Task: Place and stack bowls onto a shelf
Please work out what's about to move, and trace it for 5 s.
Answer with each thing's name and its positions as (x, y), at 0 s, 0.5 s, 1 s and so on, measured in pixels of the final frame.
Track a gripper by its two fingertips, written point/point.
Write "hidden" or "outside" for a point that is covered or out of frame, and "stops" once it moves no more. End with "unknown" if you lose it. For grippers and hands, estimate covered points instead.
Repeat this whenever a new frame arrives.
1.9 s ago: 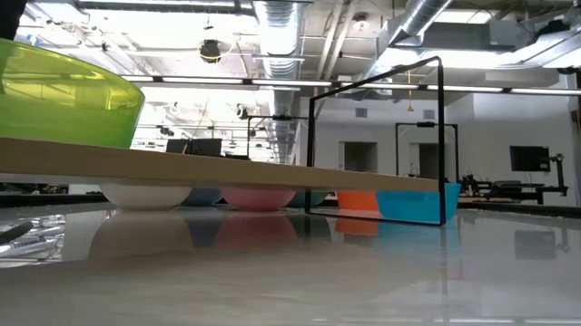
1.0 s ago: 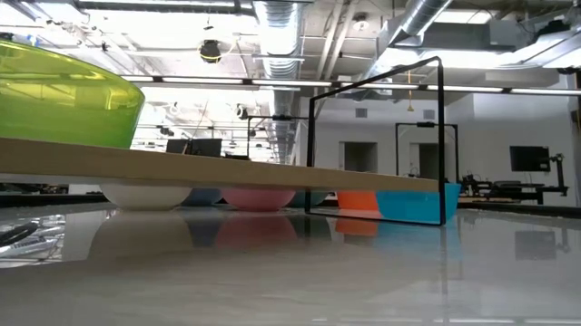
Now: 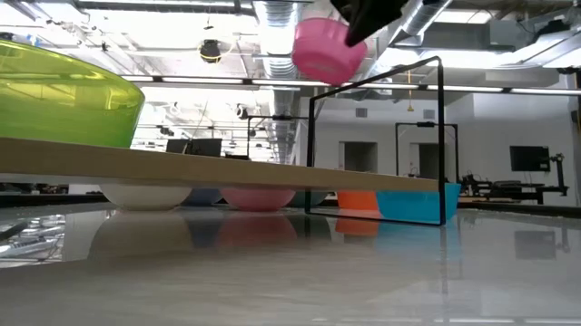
translucent pink bowl: (329, 51) (323, 28) (317, 43) (310, 34) (271, 30) hidden hidden hidden (57, 49) (58, 67) (50, 77)
left gripper: outside (292, 22)/(294, 4) (284, 51)/(300, 27) (289, 36)/(296, 25) (267, 33)/(271, 24) outside outside outside (95, 34)/(102, 27) (89, 49)/(99, 42) (82, 58)/(103, 51)
right gripper: (349, 46)/(345, 36) (343, 26)/(339, 17) (340, 43)/(337, 34) (333, 29)/(329, 20) outside outside outside outside outside outside outside

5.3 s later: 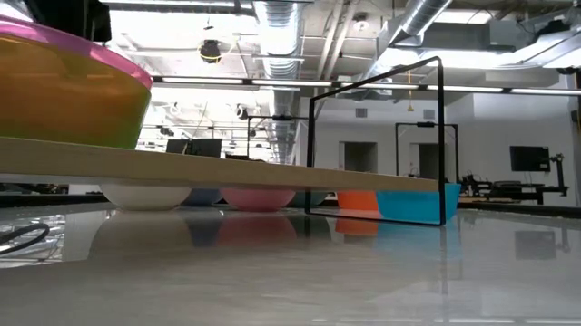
translucent orange bowl: (360, 197) (360, 197) (360, 197) (360, 197) (365, 186) (345, 130) (326, 75) (300, 33) (260, 33) (249, 31) (247, 31)
left gripper: (77, 63)/(105, 56) (91, 32)/(144, 31) (102, 7)/(176, 12) (103, 7)/(177, 14) (103, 7)/(178, 15) (156, 14)/(201, 12) (209, 20)/(223, 8) (240, 31)/(240, 9) (218, 44)/(236, 16) (221, 44)/(236, 17) (225, 42)/(239, 17)
right gripper: outside outside (382, 142)/(387, 135) (371, 197)/(379, 195) (378, 183)/(382, 181) (368, 131)/(369, 127) (358, 79)/(355, 72) (340, 40)/(335, 31) (297, 42)/(292, 31) (285, 38)/(279, 27) (285, 34)/(279, 24)

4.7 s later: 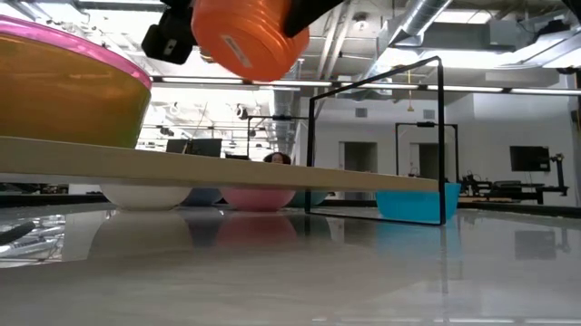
translucent orange bowl: (251, 31) (245, 31) (242, 36) (242, 38) (241, 38) (240, 37) (190, 23) (95, 5) (50, 18) (54, 25) (45, 63)
left gripper: (223, 43)/(238, 18) (226, 41)/(239, 17) (222, 44)/(233, 18) (216, 41)/(226, 18) (212, 32)/(222, 15) (209, 22)/(217, 12) (164, 5)/(172, 2) outside outside (83, 9)/(93, 4) (65, 43)/(93, 42)
right gripper: (288, 36)/(282, 25) (283, 33)/(277, 23) (279, 37)/(274, 27) (283, 38)/(272, 31) (290, 34)/(270, 34) (296, 30)/(267, 36) outside outside outside outside outside

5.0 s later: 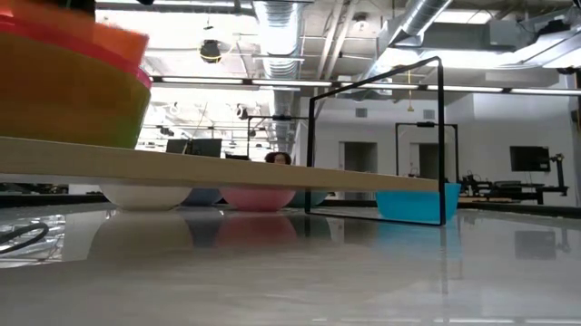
translucent blue bowl: (418, 202) (418, 202) (418, 202) (418, 202) (421, 190) (424, 178) (391, 31) (341, 3) (293, 40) (272, 47) (265, 50)
left gripper: (65, 43)/(93, 42) (64, 50)/(94, 48) (74, 24)/(111, 40) (138, 31)/(151, 9) (145, 35)/(159, 17) (153, 40)/(167, 24) outside outside (218, 32)/(233, 10) (225, 49)/(240, 18) (236, 51)/(243, 30)
right gripper: outside outside (369, 71)/(373, 60) (430, 181)/(427, 174) (430, 178)/(427, 172) (430, 176)/(427, 170) (412, 32)/(408, 28) (368, 5)/(363, 0) (318, 36)/(313, 30) (298, 41)/(292, 36) (292, 43)/(287, 37)

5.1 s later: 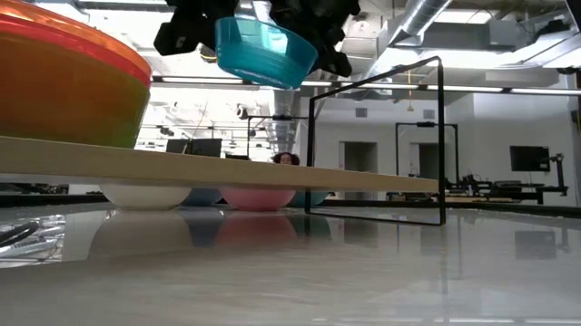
translucent blue bowl: (265, 52) (252, 24) (197, 14) hidden (56, 27) (58, 29) (53, 62) stops
left gripper: (238, 49)/(243, 33) (234, 14)/(241, 5) outside outside outside outside (87, 38)/(132, 40) (80, 7)/(125, 1) (95, 37)/(127, 40) (116, 38)/(129, 38) (124, 87)/(135, 86)
right gripper: (292, 43)/(287, 38) (292, 34)/(274, 22) outside outside outside outside outside outside outside outside outside

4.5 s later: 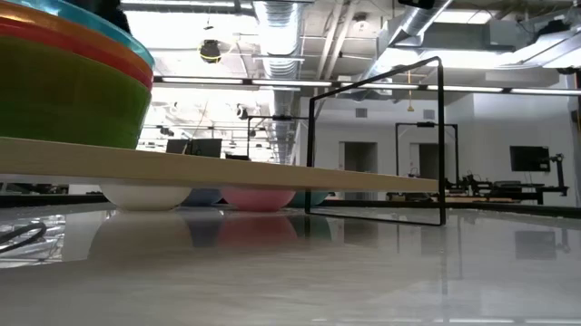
white ribbed bowl: (145, 186) (145, 186) (145, 186) (145, 186) (200, 140) (255, 95) (270, 91) (275, 98) (278, 104) (278, 111) (279, 114)
left gripper: (116, 38)/(129, 38) (124, 87)/(135, 86) (133, 135)/(142, 133) (141, 184)/(148, 181) (202, 127)/(204, 123) (263, 71)/(259, 64) (274, 66)/(269, 58) (272, 73)/(266, 65) (267, 67)/(256, 57) (259, 39)/(233, 26) (241, 37)/(227, 26)
right gripper: outside outside outside (399, 33)/(407, 25) (401, 35)/(408, 27) (402, 37)/(408, 29) (401, 36)/(408, 28) (399, 35)/(406, 28) (401, 35)/(408, 28) (406, 37)/(412, 29) (412, 38)/(418, 31)

